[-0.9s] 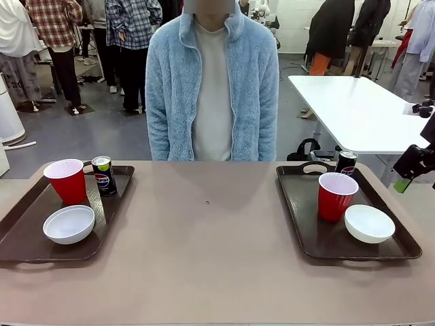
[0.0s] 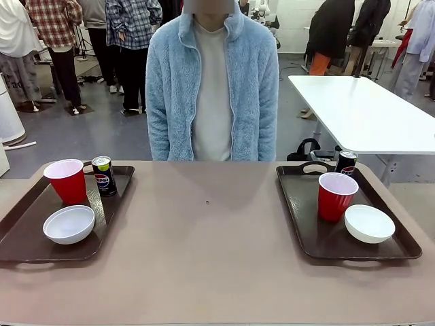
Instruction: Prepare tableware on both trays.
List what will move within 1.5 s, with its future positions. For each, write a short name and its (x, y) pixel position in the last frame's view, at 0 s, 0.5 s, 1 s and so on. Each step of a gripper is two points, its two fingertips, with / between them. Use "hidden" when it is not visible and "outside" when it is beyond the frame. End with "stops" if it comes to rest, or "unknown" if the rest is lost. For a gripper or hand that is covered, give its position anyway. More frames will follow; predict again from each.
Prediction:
robot's right gripper: outside/(434, 144) outside outside outside

